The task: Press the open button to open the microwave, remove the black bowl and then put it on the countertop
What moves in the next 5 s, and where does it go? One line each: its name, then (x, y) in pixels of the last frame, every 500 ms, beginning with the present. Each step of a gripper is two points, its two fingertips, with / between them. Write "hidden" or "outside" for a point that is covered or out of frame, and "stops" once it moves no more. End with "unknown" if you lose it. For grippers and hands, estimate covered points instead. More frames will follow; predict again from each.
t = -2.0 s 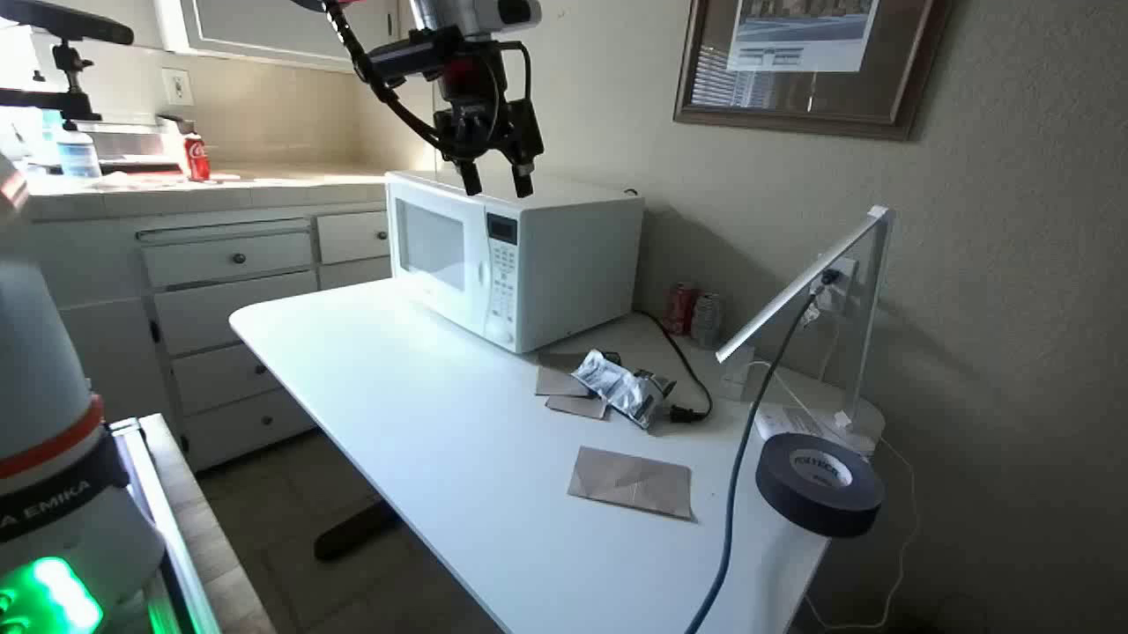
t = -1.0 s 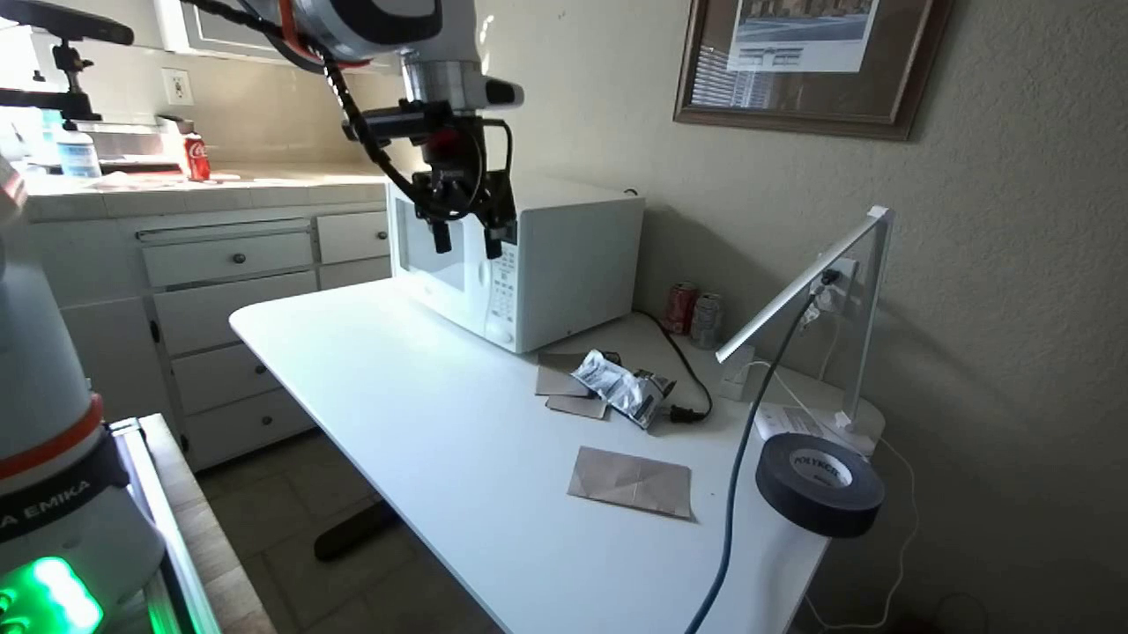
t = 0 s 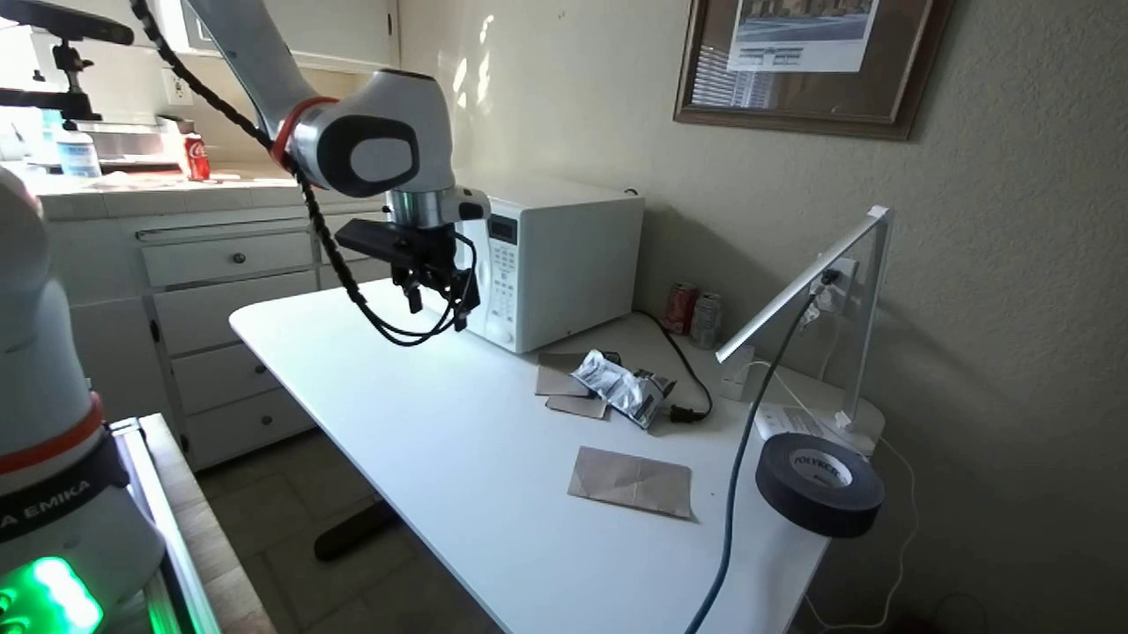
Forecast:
gripper: (461, 328)/(419, 313) (465, 330)/(424, 315) (455, 328)/(420, 308) (449, 322)/(416, 300) (462, 329)/(428, 307) (475, 345)/(449, 329) (480, 342)/(474, 338) (485, 350)/(484, 349) (478, 358)/(478, 358) (482, 353)/(481, 352) (489, 345)/(489, 345)

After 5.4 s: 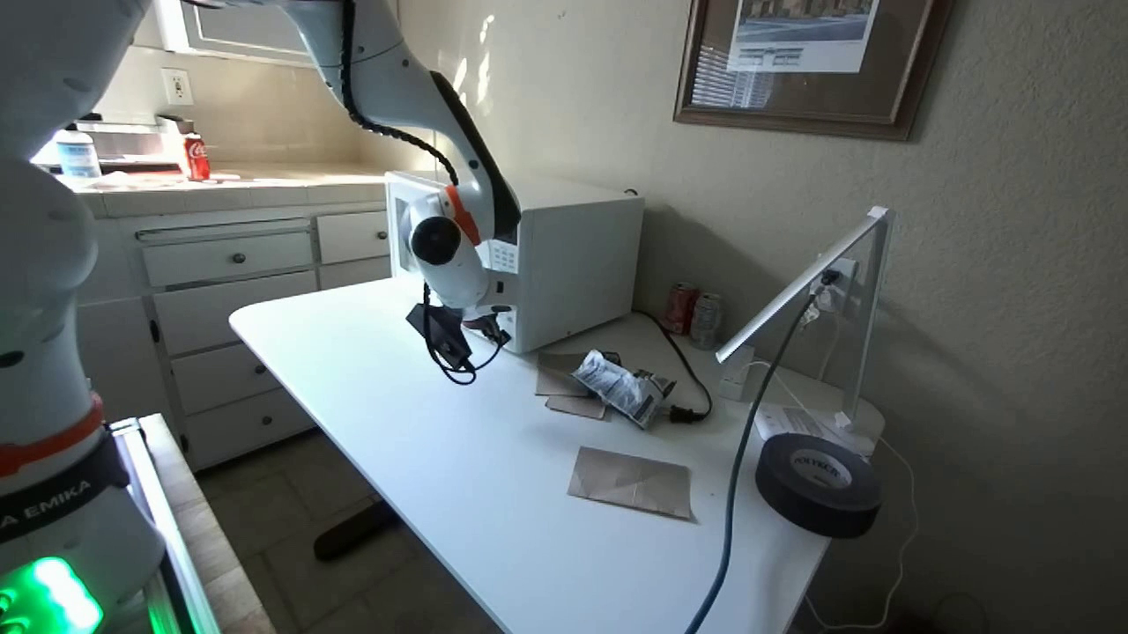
white microwave door: (435, 252) (435, 252) (435, 252) (429, 253) (392, 258) (340, 256) (309, 248) (292, 240) stops
gripper: (494, 339)/(494, 339) (494, 339)/(494, 339) (495, 339)/(495, 338) (498, 337)/(498, 337) (499, 337)/(498, 336) (500, 335)/(499, 335) (497, 343)/(489, 336) (471, 374)/(452, 350) (461, 350)/(443, 320) (439, 310)/(425, 278) (433, 290)/(420, 258)

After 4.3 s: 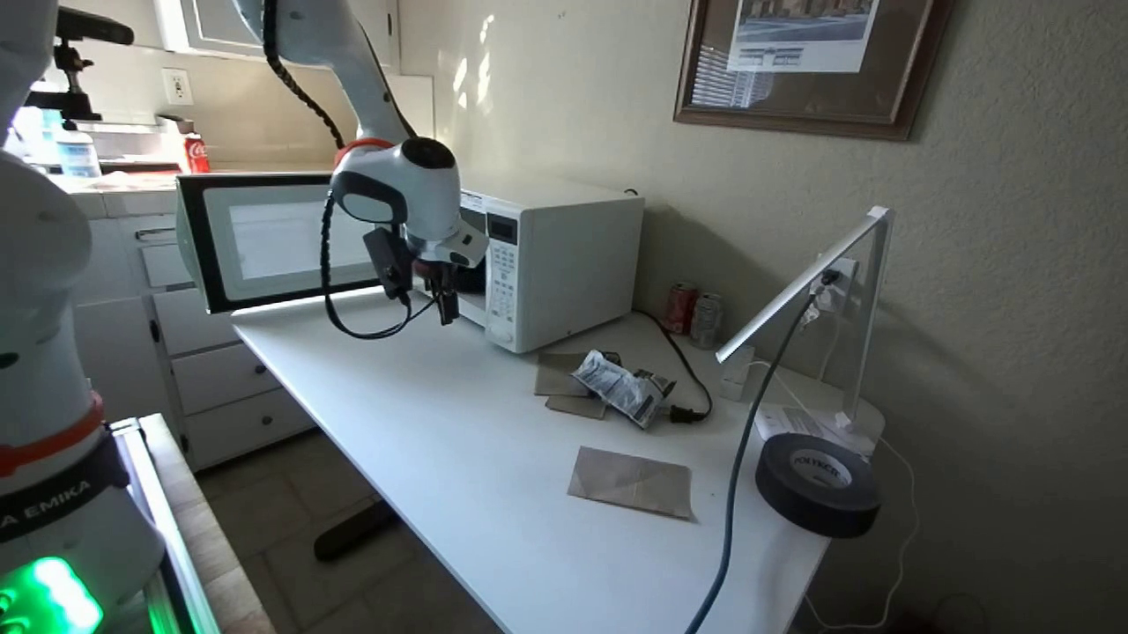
gripper: (447, 322)/(431, 291) (433, 291)/(420, 260) (433, 291)/(420, 259) (443, 289)/(431, 258) (446, 279)/(437, 248) (449, 284)/(439, 253) (456, 284)/(446, 255) (461, 290)/(451, 260) (466, 291)/(460, 271) (466, 286)/(465, 283) (467, 287)/(466, 285)

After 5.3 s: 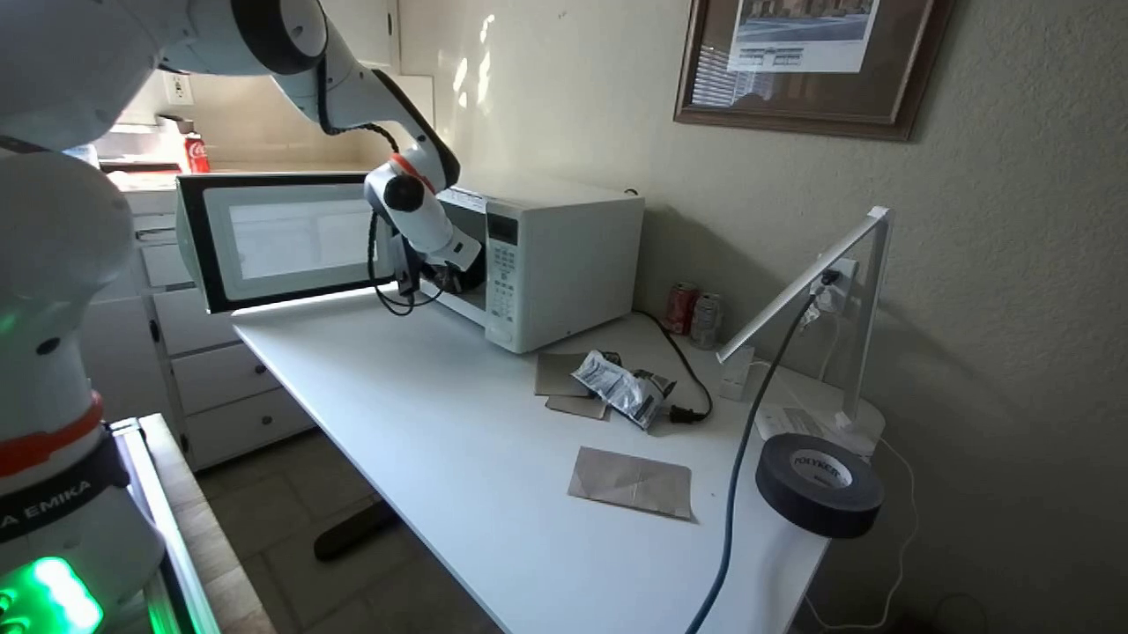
black bowl: (463, 273) (453, 270) (446, 271) (428, 279) (414, 289) (407, 299) (410, 316) (411, 331) (411, 346) (411, 360) (411, 361)
gripper: (466, 287)/(466, 285) (457, 285)/(457, 283) (457, 285)/(456, 283) (445, 293)/(444, 291) (439, 301)/(438, 299) (441, 311)/(440, 309) (450, 328)/(448, 326) (444, 352)/(442, 350) (447, 365)/(440, 359) (469, 362)/(444, 340) (485, 322)/(452, 298)

